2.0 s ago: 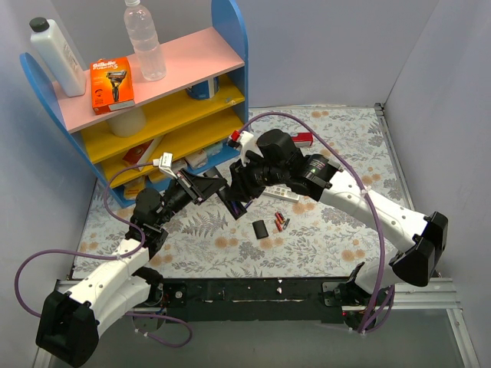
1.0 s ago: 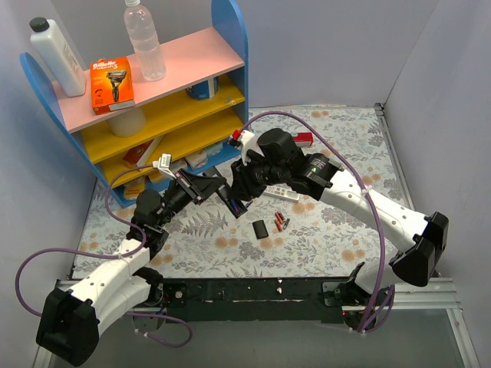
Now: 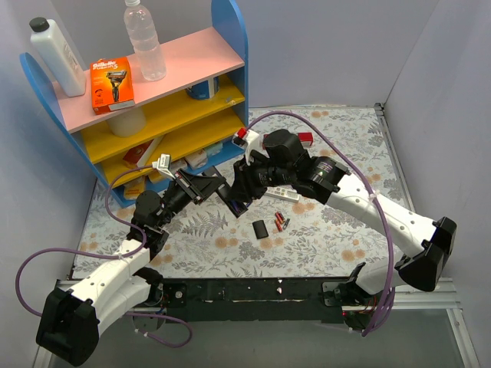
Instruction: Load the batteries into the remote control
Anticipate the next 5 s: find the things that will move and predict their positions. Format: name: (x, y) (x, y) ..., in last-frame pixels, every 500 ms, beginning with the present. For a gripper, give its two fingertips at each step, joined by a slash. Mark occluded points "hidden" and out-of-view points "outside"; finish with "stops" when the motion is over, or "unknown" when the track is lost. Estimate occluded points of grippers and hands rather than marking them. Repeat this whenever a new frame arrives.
robot's left gripper: (224, 178)/(224, 177) (224, 177)/(224, 176) (224, 177)/(224, 176) (224, 177)/(225, 176) (226, 180)/(226, 179) (229, 181)/(230, 180) (232, 182)/(233, 181) (233, 180)/(234, 180) (234, 180)/(235, 180) (233, 176)/(234, 175) (228, 175)/(229, 175)
robot's right gripper: (227, 196)/(231, 192) (225, 199)/(229, 195) (225, 200)/(228, 196) (225, 199)/(229, 195) (228, 195)/(232, 186) (238, 204)/(236, 191) (234, 207)/(232, 198) (233, 210)/(232, 204) (232, 208)/(232, 205) (233, 213)/(233, 210) (237, 225)/(235, 214)

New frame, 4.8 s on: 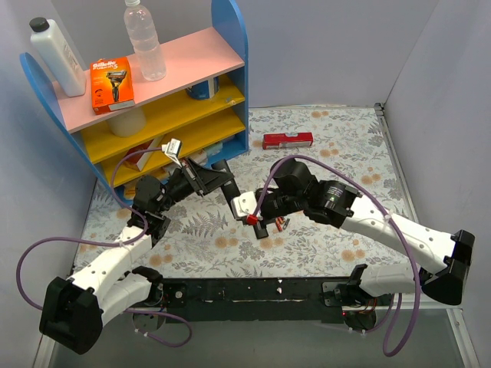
black remote control: (230, 189) (209, 200) (197, 210) (195, 212) (194, 213) (198, 213) (212, 214) (223, 209) (227, 204) stops
blue-purple battery: hidden (213, 215) (205, 223) (203, 225) (203, 227) (206, 227) (219, 228) (231, 222) (234, 217) stops
blue-purple battery: hidden hidden hidden (248, 205) (248, 205) hidden hidden (239, 199) (239, 209) (238, 213) (238, 213)
robot's left gripper: (233, 174)/(233, 173) (208, 182)/(210, 181) (193, 199)/(196, 197) (191, 201)/(194, 200) (191, 201)/(194, 200) (193, 201)/(196, 200) (211, 200)/(214, 199) (223, 197)/(223, 195) (225, 190)/(225, 188) stops
robot's right gripper: (236, 218)/(236, 216) (237, 224)/(239, 205) (244, 214)/(258, 209) (244, 206)/(255, 207) (245, 207)/(252, 208) (254, 211)/(255, 211) (257, 201)/(258, 200) (245, 202)/(246, 202) (246, 216)/(247, 215) stops

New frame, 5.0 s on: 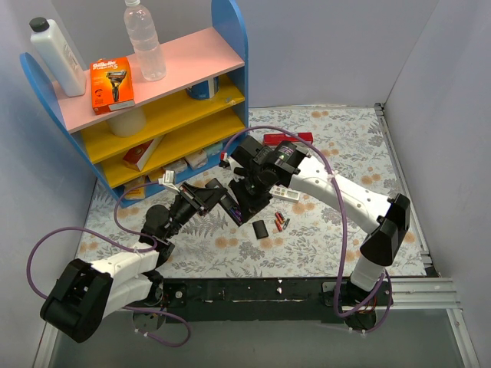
robot's right gripper: (244, 219)/(245, 219) (244, 218)/(244, 218) (242, 217)/(243, 217) (238, 216)/(244, 213) (238, 215)/(245, 205) (248, 225)/(246, 211) (241, 225)/(239, 216) (240, 231)/(239, 225) (239, 230)/(236, 220) (245, 229)/(243, 220) (245, 228)/(243, 222)

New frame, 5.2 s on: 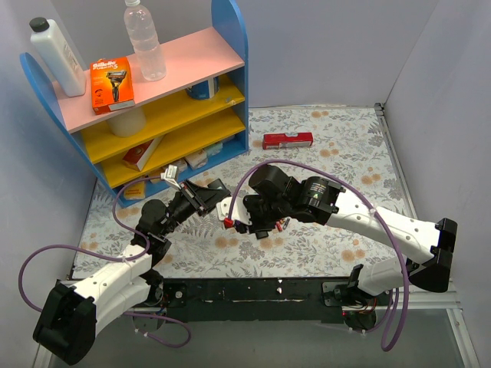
black remote control: (228, 205) (228, 205) (228, 204) (228, 204) (227, 203) (224, 200) (222, 201) (220, 202) stops
robot's left gripper: (229, 191)/(229, 190) (229, 191)/(229, 190) (229, 192)/(229, 190) (229, 191)/(229, 190) (228, 190)/(228, 189) (225, 187)/(226, 186) (224, 190)/(225, 189) (222, 189)/(223, 188) (221, 183)/(222, 182) (221, 184)/(223, 183) (214, 190)/(215, 189)
robot's right gripper: (245, 229)/(243, 220) (245, 227)/(243, 220) (244, 227)/(243, 219) (243, 224)/(242, 221) (241, 221)/(241, 219) (240, 218)/(240, 216) (238, 221)/(238, 219) (236, 220)/(238, 215) (239, 209)/(239, 209) (239, 205)/(246, 198) (253, 209)/(269, 197)

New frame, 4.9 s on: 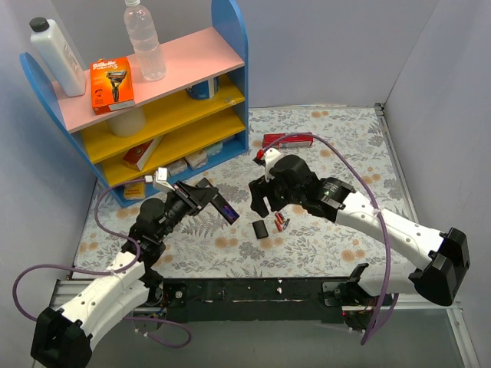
black remote control: (218, 202) (210, 212) (209, 216) (210, 217) (215, 217) (219, 213) (220, 207) stops
blue-purple battery: (228, 213) (221, 224) (219, 228) (220, 228) (224, 228) (229, 224) (232, 219) hidden hidden hidden hidden
blue-purple battery: (230, 211) (223, 222) (222, 225) (222, 226) (227, 226) (231, 223) (234, 218) hidden hidden hidden hidden
black battery cover: (260, 229) (260, 229) (260, 229) (260, 229) (263, 227) (255, 219) (239, 212) hidden hidden hidden hidden
robot's left gripper: (215, 189)/(217, 188) (206, 201)/(208, 199) (204, 205)/(206, 203) (205, 206)/(207, 204) (210, 206)/(212, 204) (217, 203)/(218, 200) (218, 195)/(219, 193) stops
robot's right gripper: (252, 206)/(268, 194) (256, 224)/(274, 215) (256, 237)/(273, 228) (256, 237)/(271, 231) (262, 236)/(272, 232) (250, 213)/(259, 207) (229, 219)/(238, 211) (236, 225)/(244, 216) (235, 227)/(243, 218) (233, 227)/(242, 217) (230, 226)/(241, 214)

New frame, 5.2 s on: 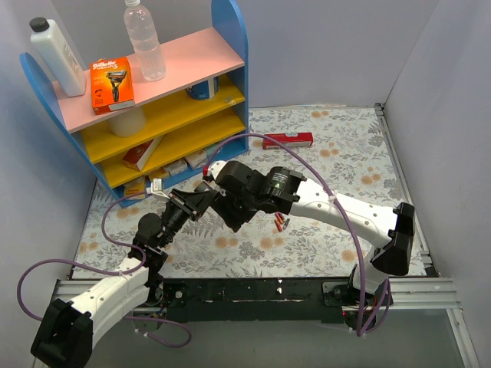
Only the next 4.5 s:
black remote control: (217, 205) (219, 204) (222, 203) (224, 205) (226, 205) (225, 204) (224, 202) (224, 200) (226, 198) (228, 197)
robot's left gripper: (216, 191)/(216, 190) (218, 193)/(218, 191) (222, 192)/(222, 190) (225, 194)/(225, 193) (226, 193)/(226, 192) (227, 194)/(227, 192) (226, 191)/(226, 190) (225, 186)/(226, 185) (226, 182)/(226, 181) (229, 186)/(229, 185)
robot's right gripper: (228, 224)/(241, 209) (248, 226)/(252, 205) (243, 234)/(238, 212) (240, 240)/(233, 219) (241, 239)/(234, 218) (239, 233)/(233, 215) (237, 230)/(232, 214) (236, 223)/(232, 208) (236, 218)/(231, 203) (225, 211)/(222, 195)

